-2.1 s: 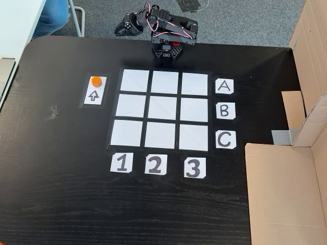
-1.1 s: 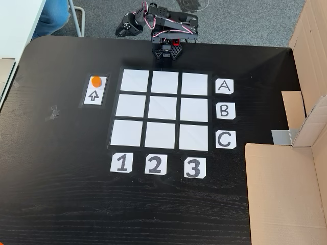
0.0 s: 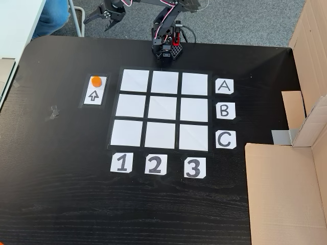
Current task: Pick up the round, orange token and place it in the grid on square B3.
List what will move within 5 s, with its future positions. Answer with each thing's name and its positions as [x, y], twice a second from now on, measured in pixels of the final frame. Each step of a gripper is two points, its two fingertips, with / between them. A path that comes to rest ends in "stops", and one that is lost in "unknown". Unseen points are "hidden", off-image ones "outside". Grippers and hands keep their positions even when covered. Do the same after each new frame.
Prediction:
round orange token: [97, 82] [97, 82] [97, 82] [97, 82] [97, 82] [97, 82] [97, 82] [96, 82] [94, 81] [91, 80] [95, 69]
gripper: [104, 31]/[88, 28] [103, 36]/[80, 42] [99, 48]/[79, 60] [96, 59]/[79, 74] [101, 67]/[82, 85] [100, 73]/[79, 90] [99, 75]/[75, 91] [98, 76]/[75, 91] [100, 81]/[81, 96] [97, 83]/[93, 86] [92, 68]/[88, 70]

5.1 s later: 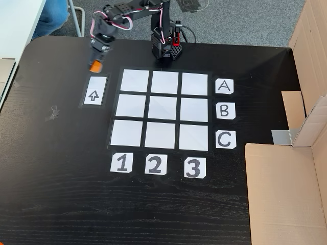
round orange token: [96, 66] [160, 64] [190, 84] [193, 100] [191, 105] stops
gripper: [97, 68]/[94, 70] [158, 69]/[159, 69] [193, 86]/[195, 90] [191, 100]/[193, 105] [190, 104]/[192, 109] [189, 102]/[193, 116] [182, 97]/[184, 108] [117, 51]/[113, 40] [110, 21]/[110, 21] [111, 24]/[111, 24] [111, 24]/[111, 24]

